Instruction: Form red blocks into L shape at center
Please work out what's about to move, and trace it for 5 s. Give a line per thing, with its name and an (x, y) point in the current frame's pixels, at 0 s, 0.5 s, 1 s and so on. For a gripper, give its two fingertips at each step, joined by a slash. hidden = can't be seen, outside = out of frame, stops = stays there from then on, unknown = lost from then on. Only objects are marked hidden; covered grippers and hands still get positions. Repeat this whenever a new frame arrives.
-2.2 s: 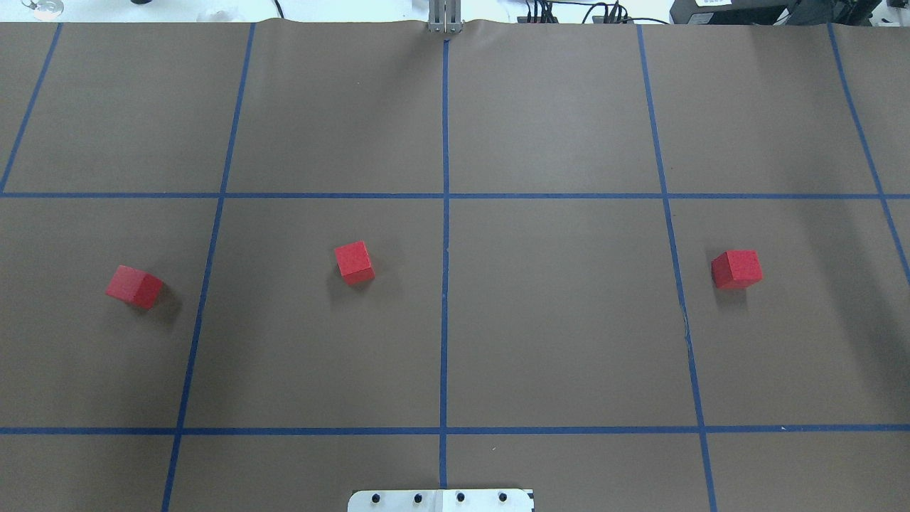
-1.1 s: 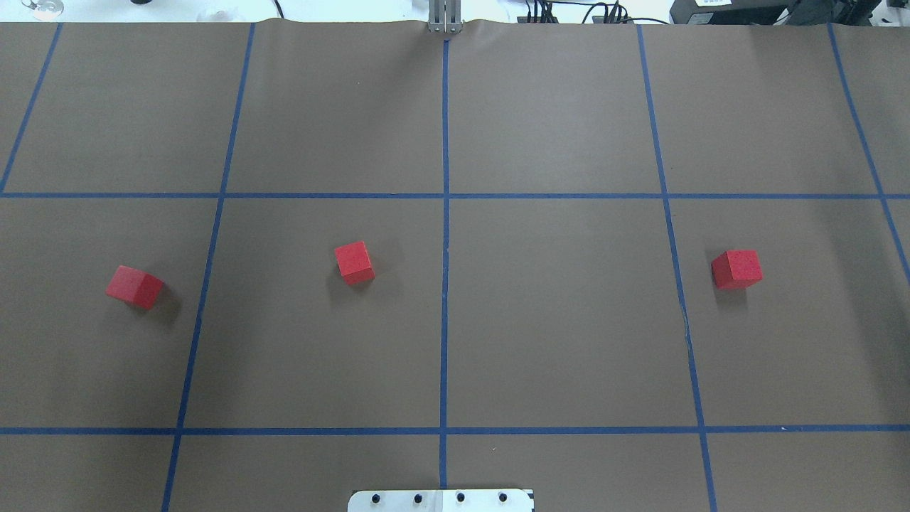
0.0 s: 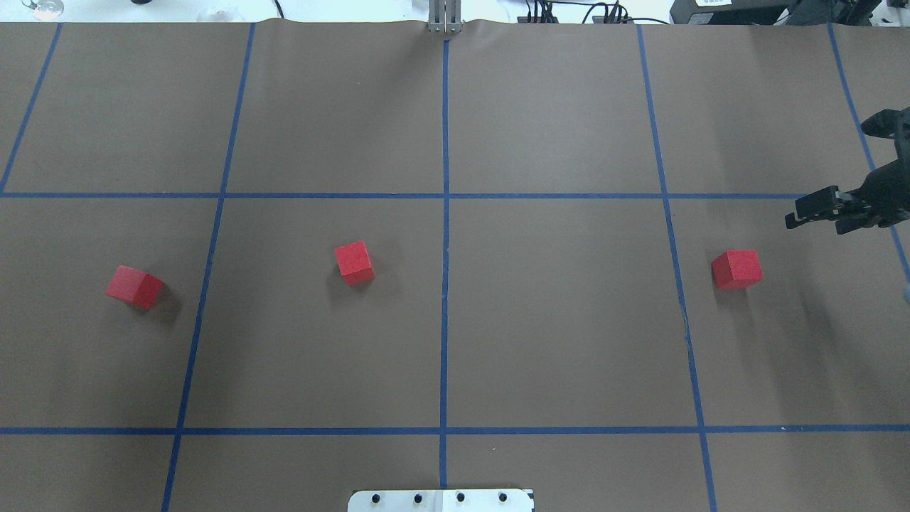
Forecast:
red block: (737, 269) (737, 269) (737, 269) (737, 269) (733, 267) (661, 257) (540, 258) (451, 278) (440, 288) stops
robot's right gripper: (790, 224)/(837, 229) (747, 250)/(796, 255) (735, 266)/(782, 268) (724, 274)/(768, 274) (728, 280)/(756, 279) (662, 259)/(691, 259) (509, 267)/(542, 270) (431, 288)/(463, 292) (424, 298)/(455, 303) (426, 302)/(457, 306) (429, 303)/(460, 307)

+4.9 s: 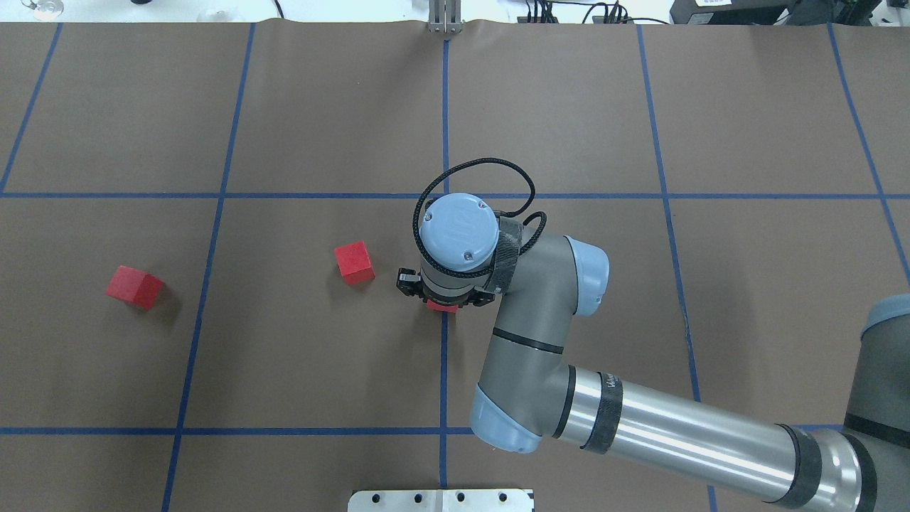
red block: (354, 263) (354, 263) (354, 263) (354, 263) (354, 263) (354, 263) (354, 263) (359, 260) (375, 249) (414, 229) (437, 235)
robot's left gripper: outside outside outside (54, 220)/(103, 206) (237, 244)/(289, 227) (321, 278)/(374, 260) (339, 276)/(390, 259) (334, 270)/(381, 254) (352, 254)/(381, 246) (404, 225)/(432, 220) (424, 232)/(453, 228)
robot's right gripper: (429, 303)/(459, 307) (422, 303)/(467, 308) (448, 290)/(505, 296) (568, 242)/(625, 251) (698, 217)/(754, 218) (736, 219)/(790, 216) stops

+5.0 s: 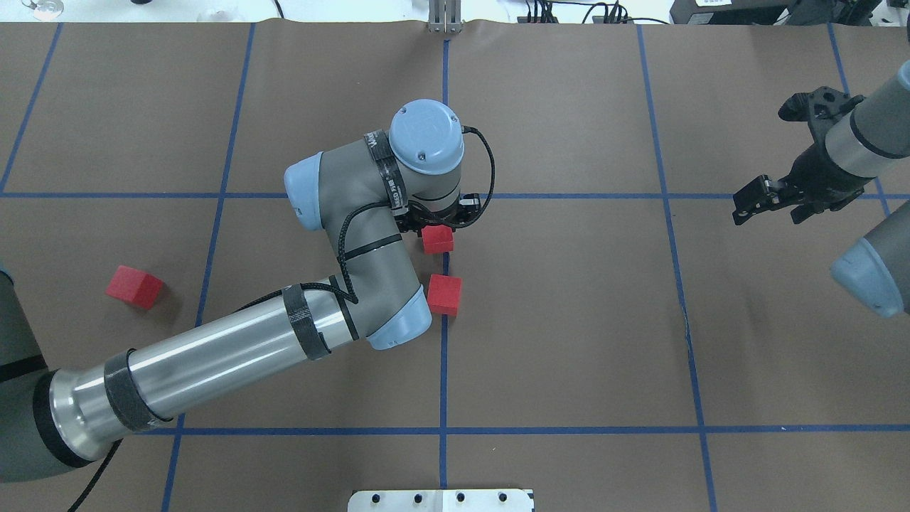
red block: (437, 235) (443, 244) (445, 249) (445, 251) (444, 254) (441, 259) (441, 263) (432, 269) (434, 278) stops
robot's left gripper: (424, 232)/(453, 228) (430, 240)/(460, 237) (433, 247)/(462, 244) (434, 248)/(463, 245) (429, 251)/(459, 247) (427, 256)/(456, 253) (429, 259)/(458, 256) (421, 265)/(451, 262) (423, 273)/(453, 270) (427, 279)/(456, 276) (428, 278)/(457, 276)

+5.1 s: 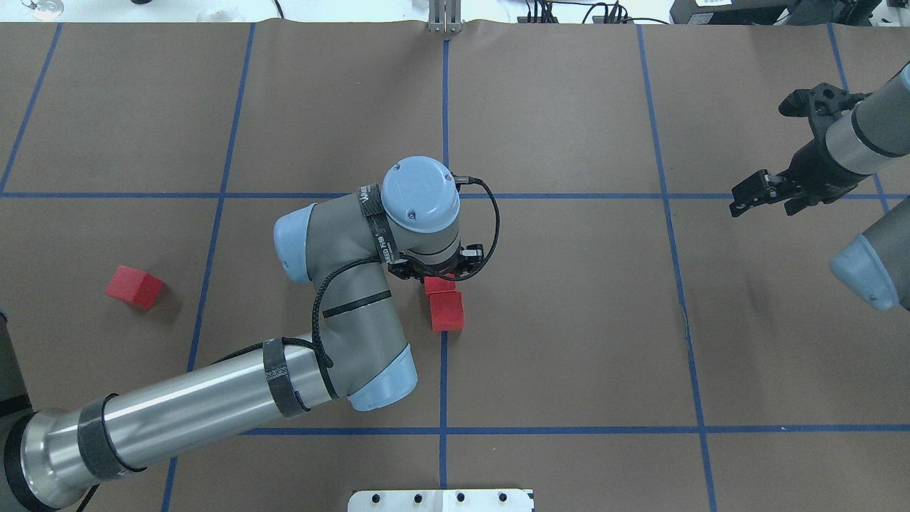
robot's left gripper: (428, 278)/(458, 276) (430, 283)/(461, 280) (422, 279)/(477, 275) (322, 266)/(378, 265) (170, 244)/(223, 255) (107, 247)/(151, 268) (106, 250)/(150, 270) (105, 248)/(150, 268) (113, 248)/(158, 265) (118, 255)/(165, 270) (122, 269)/(168, 282)

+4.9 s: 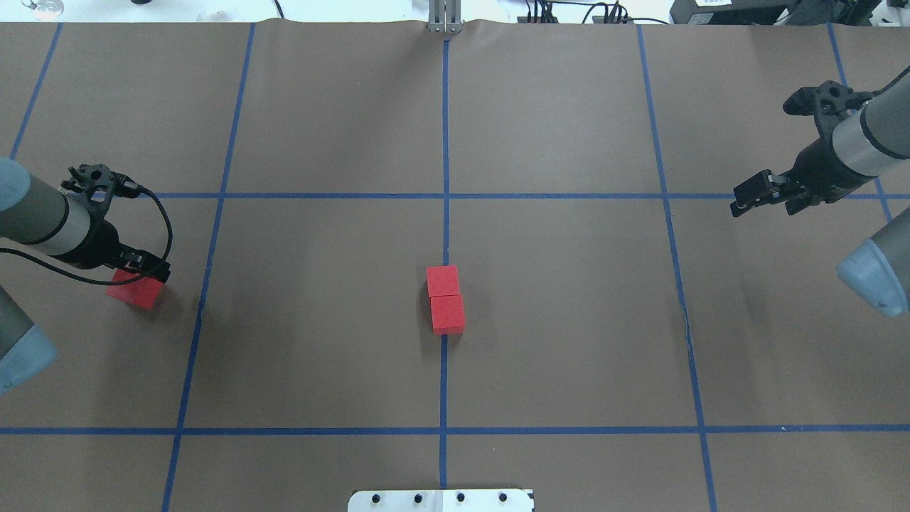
red block: (135, 287) (156, 280) (176, 272) (213, 266) (308, 266) (364, 273) (376, 273) (390, 278) (396, 284) (400, 284) (407, 283)
robot's left gripper: (122, 265)/(168, 278) (125, 276)/(167, 287) (149, 277)/(176, 285) (200, 259)/(233, 256) (296, 270)/(324, 251) (351, 287)/(366, 260) (368, 291)/(373, 262) (383, 297)/(385, 267) (390, 304)/(391, 275) (396, 305)/(395, 276) (402, 304)/(401, 274)

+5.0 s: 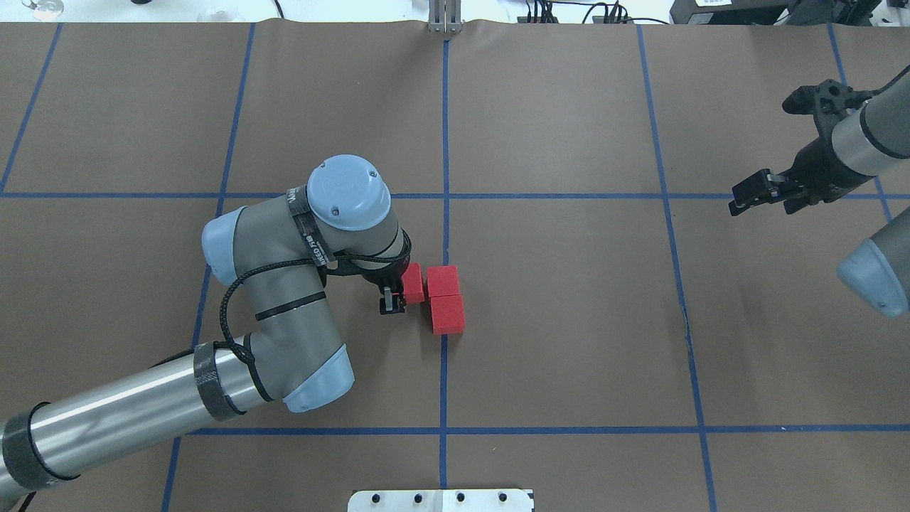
robot's left gripper: (402, 304)/(401, 274) (405, 304)/(404, 275) (406, 304)/(405, 275) (407, 304)/(405, 275) (408, 310)/(405, 270) (410, 313)/(408, 263) (398, 313)/(397, 262) (381, 325)/(380, 274) (386, 346)/(386, 295) (389, 354)/(390, 302) (391, 357)/(393, 305)

